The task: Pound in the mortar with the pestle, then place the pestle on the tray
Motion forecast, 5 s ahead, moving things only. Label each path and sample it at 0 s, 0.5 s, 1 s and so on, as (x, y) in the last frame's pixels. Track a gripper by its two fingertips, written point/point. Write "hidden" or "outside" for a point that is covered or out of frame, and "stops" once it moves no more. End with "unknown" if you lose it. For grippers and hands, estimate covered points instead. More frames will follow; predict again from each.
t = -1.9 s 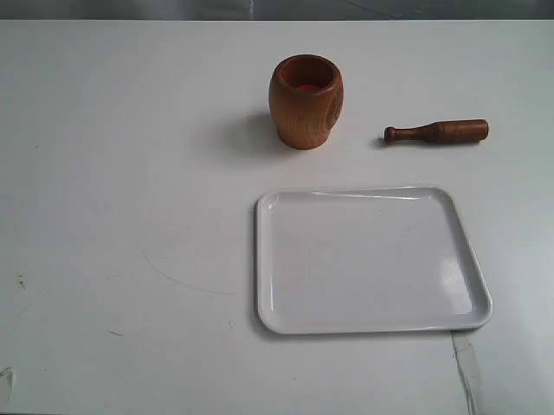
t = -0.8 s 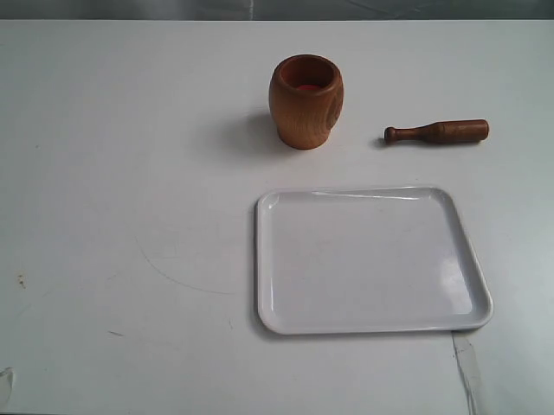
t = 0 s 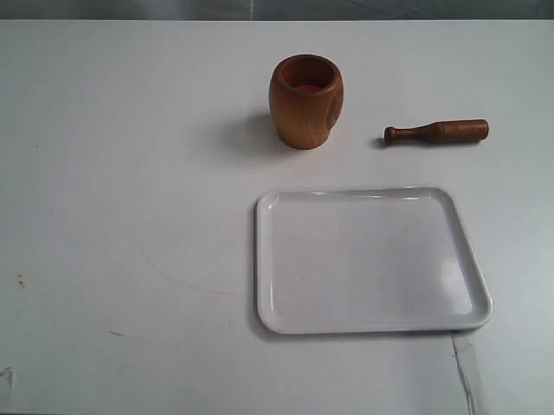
brown wooden pestle: (438, 131) (438, 131) (438, 131) (438, 131) (438, 131) (438, 131) (438, 132) (433, 124) (393, 48) (369, 3) hidden
robot's right gripper: outside outside outside (488, 99)/(488, 99) (421, 119)/(421, 119) (409, 136)/(416, 106) (399, 147)/(402, 122) (399, 134)/(402, 123) outside outside outside

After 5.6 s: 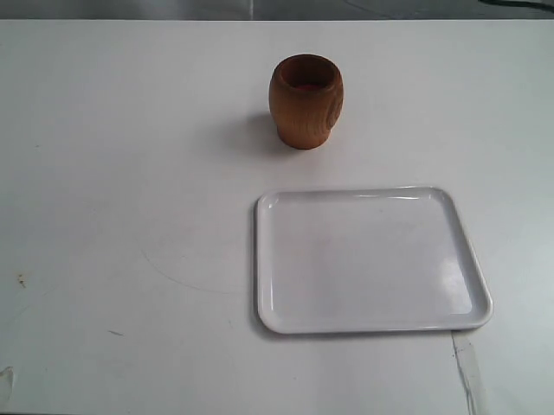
brown wooden pestle: hidden hidden (228, 63) (349, 16) (315, 4) (314, 4) (313, 4) (309, 49) (319, 5) (310, 43) (311, 46)
robot's right gripper: outside outside (186, 4)/outside outside outside (294, 25)/(307, 21) outside (297, 21)/(310, 16) outside (298, 8)/(312, 2) outside

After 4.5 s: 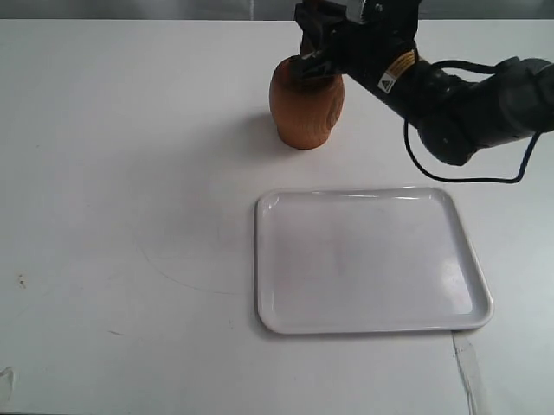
brown wooden pestle: (310, 43) (311, 46) (317, 30) (337, 21) (388, 65) (402, 159) (405, 234) (411, 244) (432, 233) stops
robot's right gripper: (298, 8)/(312, 2) outside (298, 27)/(311, 22) outside (367, 8)/outside (355, 139)/(368, 126) (363, 234)/(372, 221) (365, 232)/(389, 205) (336, 181)/(366, 145) (408, 88)/(408, 88) outside

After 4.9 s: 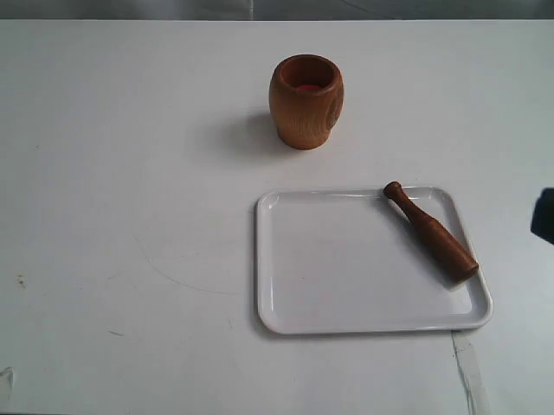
robot's right gripper: (542, 214)/(542, 214) outside outside outside outside outside outside stops

